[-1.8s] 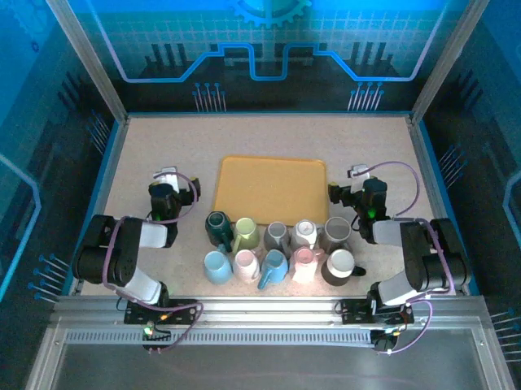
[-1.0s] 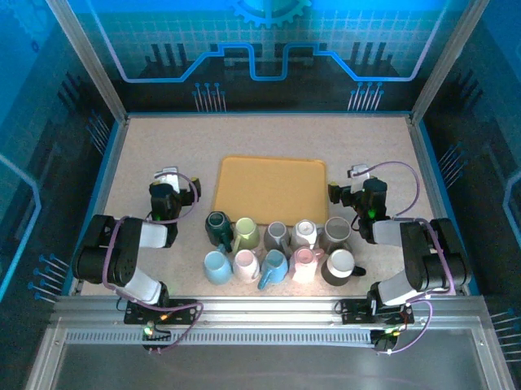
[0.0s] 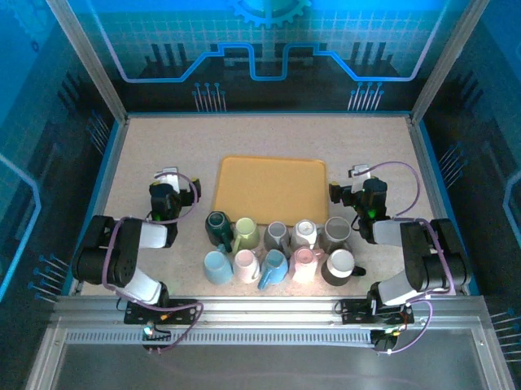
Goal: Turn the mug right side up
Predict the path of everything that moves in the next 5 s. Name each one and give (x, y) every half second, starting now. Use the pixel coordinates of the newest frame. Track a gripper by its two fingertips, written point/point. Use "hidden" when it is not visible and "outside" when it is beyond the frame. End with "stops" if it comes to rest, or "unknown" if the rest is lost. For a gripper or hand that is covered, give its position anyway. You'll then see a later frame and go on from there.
dark green mug: (219, 229) (219, 229) (219, 229) (219, 229) (219, 229) (219, 229) (219, 230) (208, 203) (233, 184) (243, 163) (246, 168)
robot's left gripper: (164, 183)/(191, 181) (181, 141)/(214, 148) (173, 185)/(208, 186) (191, 228)/(223, 216) (204, 229)/(232, 213) (204, 235)/(227, 220) (207, 235)/(225, 223) (190, 212)/(209, 200) (220, 188)/(234, 185) (237, 168)/(239, 169) (241, 170)/(242, 171)
robot's right gripper: (335, 183)/(362, 178) (318, 150)/(350, 141) (313, 177)/(342, 168) (297, 206)/(325, 198) (300, 212)/(327, 205) (299, 214)/(325, 207) (296, 217)/(322, 210) (289, 214)/(309, 203) (272, 199)/(287, 187) (271, 182)/(272, 178) (264, 181)/(264, 180)

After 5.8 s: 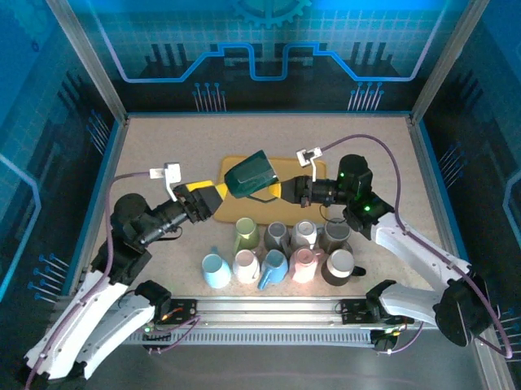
dark green mug: (252, 175) (248, 173) (245, 170) (240, 167) (237, 163) (234, 161) stops
robot's left gripper: (213, 182)/(226, 185) (172, 186)/(198, 183) (166, 195)/(196, 193) (167, 196)/(198, 196) (167, 196)/(198, 196) (166, 196)/(198, 195) (163, 198)/(196, 196) (175, 200)/(206, 200) (184, 207)/(214, 209) stops
robot's right gripper: (271, 188)/(271, 188) (280, 176)/(282, 175) (258, 178)/(260, 177) (251, 172)/(252, 171) (244, 164)/(245, 163) (237, 169)/(248, 161) (243, 158)/(264, 143) (274, 173)/(299, 161) (311, 184)/(339, 178) (304, 219)/(328, 210) (299, 233)/(322, 219)

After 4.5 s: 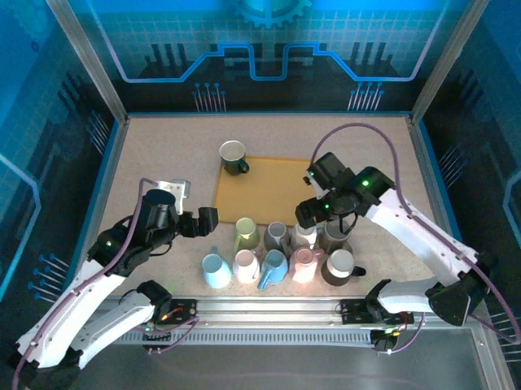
white mug: (304, 236) (304, 236) (304, 236) (304, 236) (303, 236) (304, 226) (307, 207) (299, 179) (288, 150) (281, 129) (276, 133)
robot's left gripper: (185, 209)/(215, 211) (186, 209)/(215, 211) (186, 209)/(215, 211) (186, 209)/(215, 211) (186, 208)/(216, 210) (186, 208)/(215, 210) (188, 202)/(217, 205) (193, 197)/(220, 201) (239, 191)/(254, 199) (262, 162)/(266, 173) (264, 154)/(266, 166)
robot's right gripper: (305, 218)/(329, 209) (299, 233)/(322, 219) (295, 233)/(316, 220) (294, 237)/(315, 224) (297, 237)/(314, 226) (297, 231)/(314, 221) (303, 201)/(323, 197) (304, 170)/(318, 182) (300, 133)/(303, 152) (297, 117)/(295, 138) (289, 120)/(286, 140)

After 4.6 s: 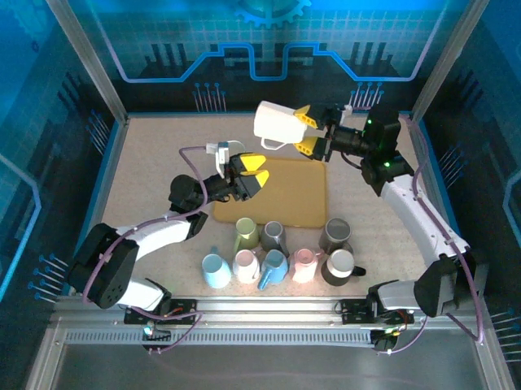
white mug: (280, 125) (275, 135) (269, 146) (264, 156) (251, 151) (264, 154) hidden hidden hidden hidden hidden
robot's left gripper: (263, 159)/(266, 173) (264, 154)/(266, 167) (264, 152)/(264, 163) (261, 167)/(261, 171) (241, 171)/(242, 175) (258, 174)/(262, 176) (273, 164)/(278, 165) (270, 169)/(274, 170) (264, 173)/(268, 173) (261, 173)/(265, 173) (254, 170)/(261, 169)
robot's right gripper: (296, 117)/(294, 138) (289, 124)/(286, 143) (285, 140)/(281, 159) (282, 146)/(278, 166) (287, 156)/(292, 177) (317, 173)/(336, 185) (329, 181)/(353, 189) (325, 186)/(348, 194) (323, 188)/(347, 195) stops

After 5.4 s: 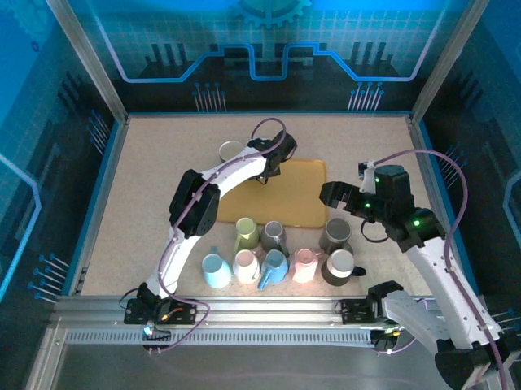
pink mug: (304, 265) (304, 265) (304, 265) (304, 265) (304, 265) (304, 265) (303, 263) (298, 253) (288, 210) (290, 181) (286, 170)
robot's left gripper: (252, 172)/(263, 170) (259, 156)/(274, 154) (219, 172)/(244, 176) (206, 200)/(229, 208) (196, 198)/(220, 206) (197, 198)/(220, 206) (197, 198)/(220, 206) (196, 198)/(220, 206) (199, 195)/(222, 204) (225, 206)/(244, 213) (247, 211)/(257, 217)
robot's right gripper: (322, 191)/(346, 198) (311, 197)/(334, 194) (303, 268)/(304, 231) (308, 274)/(300, 241) (307, 273)/(299, 242) (308, 277)/(302, 250) (309, 274)/(304, 252) (305, 261)/(301, 237) (290, 218)/(301, 195) (291, 175)/(300, 180) (291, 165)/(291, 173)

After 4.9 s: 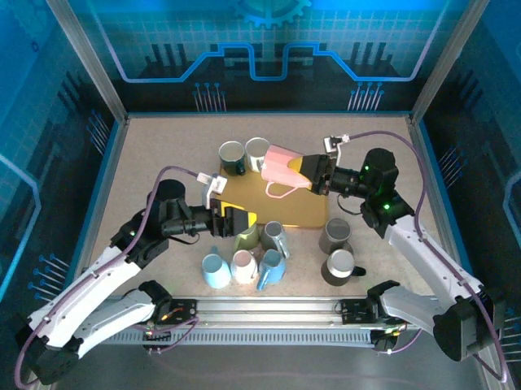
pink mug: (287, 170) (283, 170) (282, 172) (282, 178) (284, 180) (283, 180) (277, 182) (275, 186) (283, 173) (293, 158) hidden
robot's left gripper: (245, 210)/(256, 216) (257, 210)/(263, 216) (265, 199)/(269, 202) (268, 194)/(268, 200) (267, 193)/(267, 198) (268, 192)/(267, 196) (266, 198)/(266, 199) (263, 206)/(264, 208) (276, 187)/(279, 188) (291, 167)/(295, 168) (289, 174)/(292, 174)
robot's right gripper: (291, 165)/(292, 173) (289, 164)/(286, 174) (291, 164)/(286, 174) (289, 171)/(284, 181) (290, 175)/(285, 182) (289, 177)/(283, 183) (284, 177)/(277, 184) (285, 191)/(285, 194) (317, 188)/(340, 188) (330, 191)/(359, 192) (330, 193)/(359, 195)

